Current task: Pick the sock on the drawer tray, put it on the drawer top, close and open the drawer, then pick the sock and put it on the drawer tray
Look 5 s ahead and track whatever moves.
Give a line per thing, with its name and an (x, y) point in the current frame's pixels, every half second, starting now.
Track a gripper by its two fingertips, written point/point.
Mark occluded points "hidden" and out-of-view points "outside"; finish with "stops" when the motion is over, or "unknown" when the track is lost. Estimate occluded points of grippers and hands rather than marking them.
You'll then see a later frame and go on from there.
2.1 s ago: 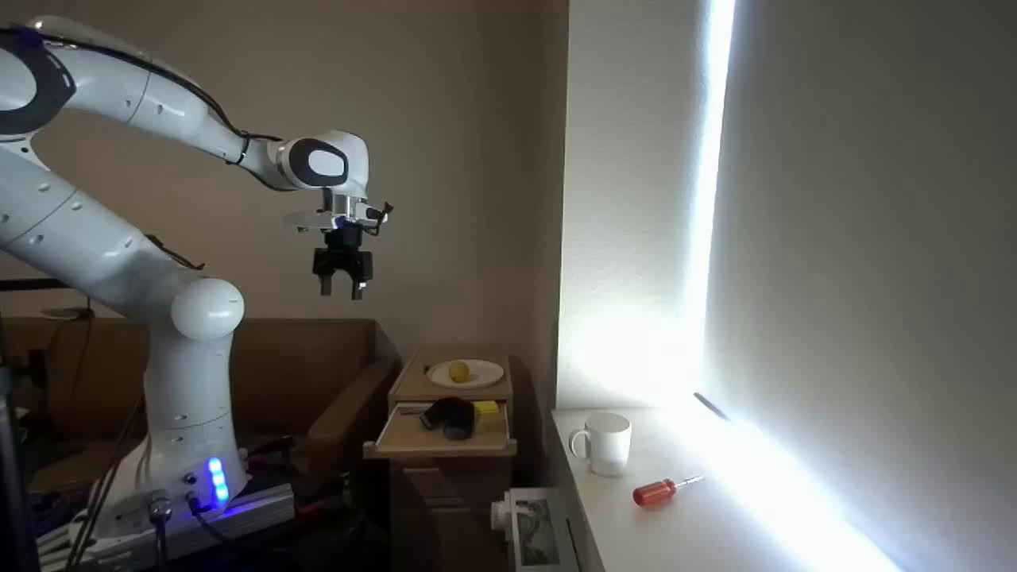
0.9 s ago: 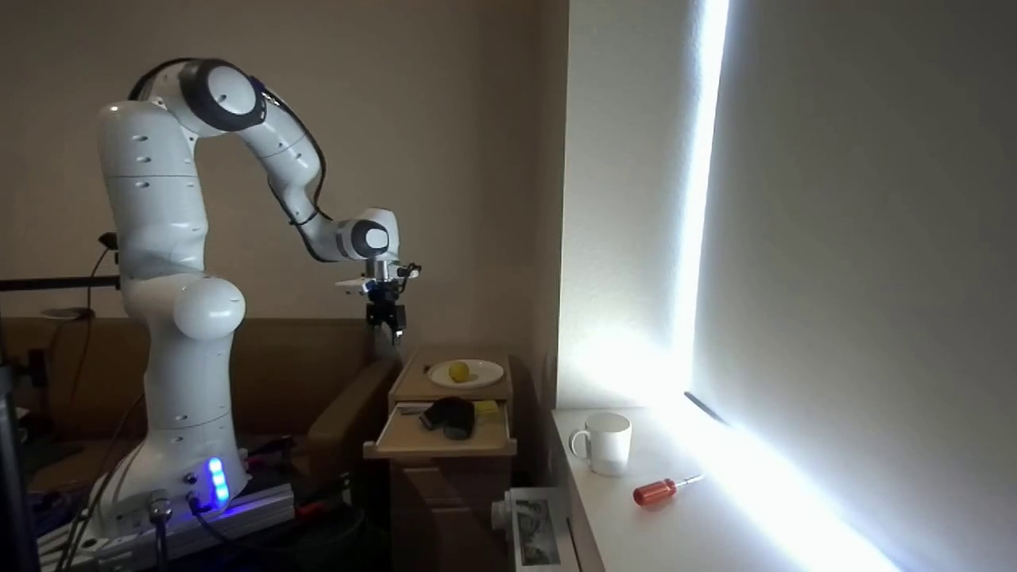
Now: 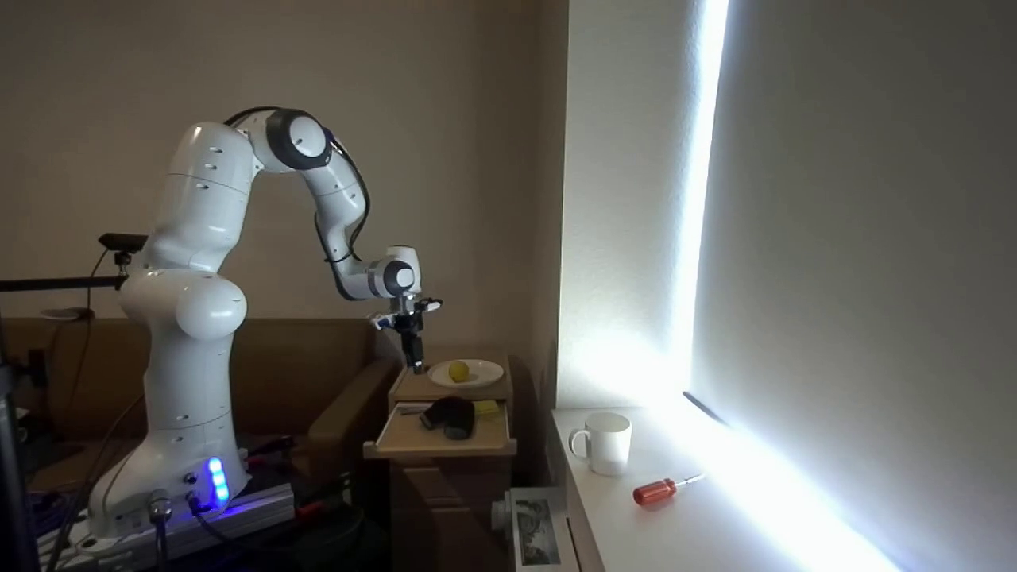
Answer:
black sock: (450, 416) (450, 416) (450, 416) (450, 416) (453, 418) (453, 399) (430, 339) (389, 303) (381, 304) (392, 330) (400, 341)
gripper: (420, 373)/(412, 366) (436, 401)/(433, 390) (443, 408)/(440, 398) (446, 423)/(443, 414) (448, 423)/(448, 419) (448, 393)/(448, 393) (429, 330)/(429, 330) (380, 289)/(379, 289) (375, 292)/(374, 291) (386, 321)/(386, 320) (405, 328)/(405, 328)

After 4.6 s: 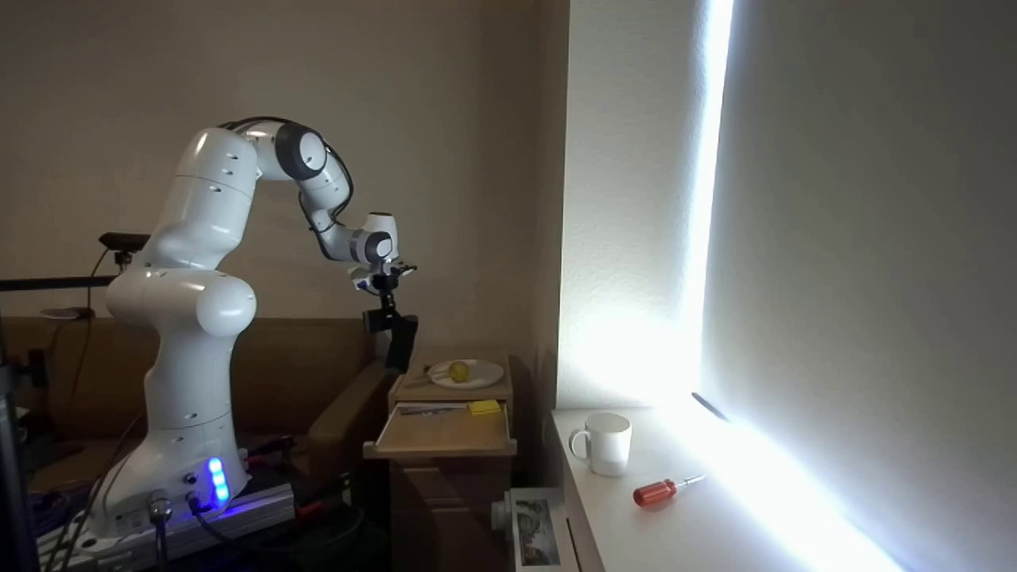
black sock: (394, 335) (401, 343) (409, 350) (415, 357) (421, 364) stops
gripper: (391, 324)/(390, 323) (406, 329)/(405, 329) (406, 335)/(406, 335) (411, 353)/(411, 353) (423, 361)/(423, 360) (420, 356)/(421, 349) (420, 336)/(423, 330) (425, 346)/(431, 343) (434, 366)/(445, 360) (448, 374)/(463, 368) (462, 417)/(487, 413)

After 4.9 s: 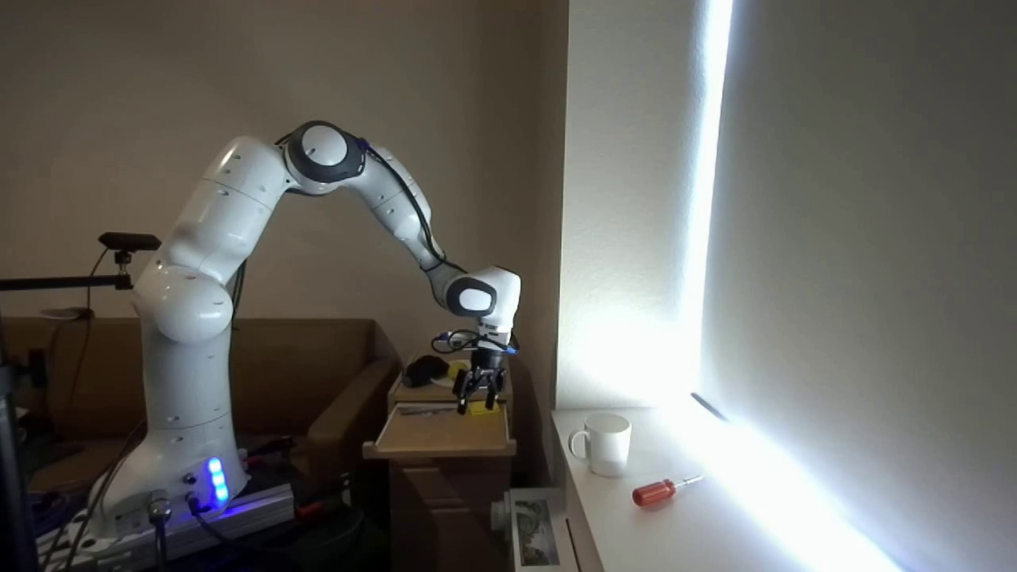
wooden drawer tray: (443, 431) (443, 431) (443, 431) (443, 431) (444, 427) (447, 412) (450, 402) stops
gripper: (464, 413)/(489, 408) (435, 442)/(462, 441) (428, 448)/(455, 447) (423, 468)/(451, 466) (427, 471)/(455, 463) (423, 446)/(447, 436) (397, 427)/(414, 415) (399, 421)/(413, 410) (400, 422)/(415, 410) (436, 400)/(455, 384) (435, 392)/(454, 376)

